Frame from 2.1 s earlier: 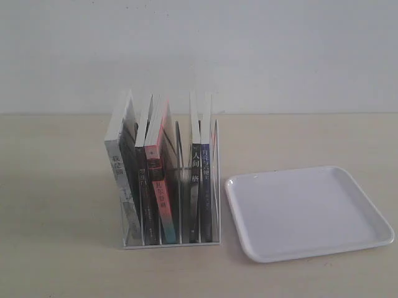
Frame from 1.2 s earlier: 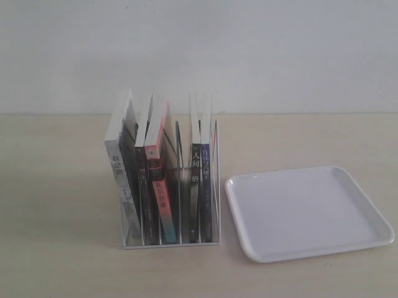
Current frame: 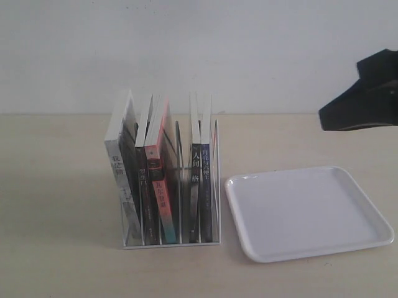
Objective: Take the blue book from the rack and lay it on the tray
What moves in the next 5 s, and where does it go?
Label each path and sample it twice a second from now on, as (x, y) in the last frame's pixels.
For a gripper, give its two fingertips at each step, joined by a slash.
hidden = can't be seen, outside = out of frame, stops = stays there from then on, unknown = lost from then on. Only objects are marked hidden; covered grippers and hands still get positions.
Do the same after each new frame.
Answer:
robot's right gripper: (321, 114)/(335, 115) (179, 100)/(198, 95) (109, 99)/(148, 86) (93, 97)/(129, 87) (122, 106)/(152, 99) (109, 117)/(138, 110) (119, 112)/(147, 105) (130, 98)/(139, 96) (131, 104)/(140, 103) (123, 104)/(151, 99) (120, 103)/(148, 99)

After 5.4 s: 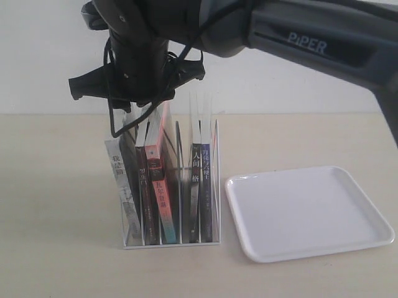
dark maroon book: (147, 168) (145, 168) (146, 168) (148, 164) (152, 152) (154, 135) (153, 152) (154, 162) stops
robot's right gripper: (120, 109)/(148, 104) (125, 108)/(145, 104) (127, 111)/(149, 107) (135, 122)/(147, 120) (139, 108)/(147, 107) (141, 74)/(150, 74) (139, 101)/(148, 100) (125, 102)/(157, 99) (151, 92)/(183, 86) (158, 110)/(174, 106) (152, 113)/(179, 106)

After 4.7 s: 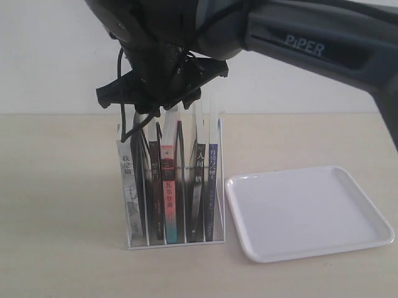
pink and teal book: (170, 166) (170, 166) (170, 166) (170, 166) (170, 166) (170, 166) (172, 166) (176, 150) (178, 121) (181, 109) (184, 97)
robot's right gripper: (151, 114)/(180, 106) (152, 113)/(179, 107) (154, 114)/(181, 107) (154, 114)/(181, 107) (154, 115)/(181, 107) (152, 121)/(179, 114) (154, 130)/(180, 122) (161, 111)/(175, 108) (164, 70)/(180, 68) (168, 49)/(184, 47) (173, 27)/(191, 25)

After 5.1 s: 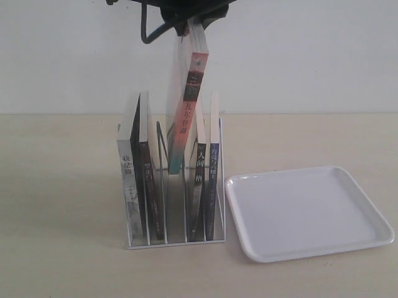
pink and teal book: (185, 94) (180, 124) (176, 154) (176, 163) (175, 163) (175, 163) (175, 163) (175, 163) (175, 163) (175, 163) (171, 163)
robot's right gripper: (173, 26)/(191, 25) (165, 66)/(181, 64) (161, 108)/(175, 105) (151, 119)/(176, 113) (158, 53)/(189, 47) (192, 83)/(220, 78) (201, 102)/(227, 98) (200, 107)/(225, 103) (198, 120)/(223, 116) (204, 122)/(214, 120) (199, 134)/(225, 129)

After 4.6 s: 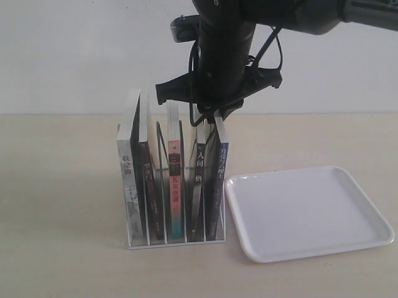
blue book: (216, 165) (218, 165) (219, 161) (222, 148) (216, 163) (211, 166) (208, 167) (211, 167) (214, 163) (222, 125) (233, 81)
pink and teal book: (175, 163) (170, 163) (171, 163) (175, 163) (171, 163) (166, 164) (165, 164) (171, 164) (175, 163) stops
white wire book rack: (175, 184) (174, 184) (174, 180) (176, 168) (173, 185) (171, 186) (171, 187) (174, 188) stops
robot's right gripper: (204, 122)/(214, 120) (199, 134)/(224, 129) (205, 132)/(216, 130) (209, 108)/(221, 107) (203, 128)/(215, 128) (199, 132)/(211, 131) (191, 126)/(218, 125) (202, 121)/(210, 121) (202, 119)/(211, 118) (206, 93)/(215, 92) (232, 17)/(243, 18)

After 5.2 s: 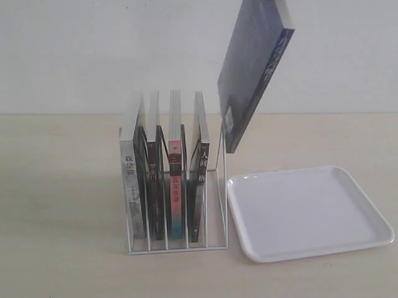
blue book: (252, 63) (318, 32) (369, 58) (385, 131) (353, 154) (351, 164) (349, 172) (339, 177) (308, 202) (298, 210) (298, 210)
robot's right gripper: outside outside outside (380, 83)/(391, 80) (333, 105)/(342, 102) (329, 119)/(337, 115) (326, 125)/(334, 121) (307, 135)/(323, 128) (281, 139)/(311, 130) (285, 129)/(315, 119) (328, 105)/(366, 95)

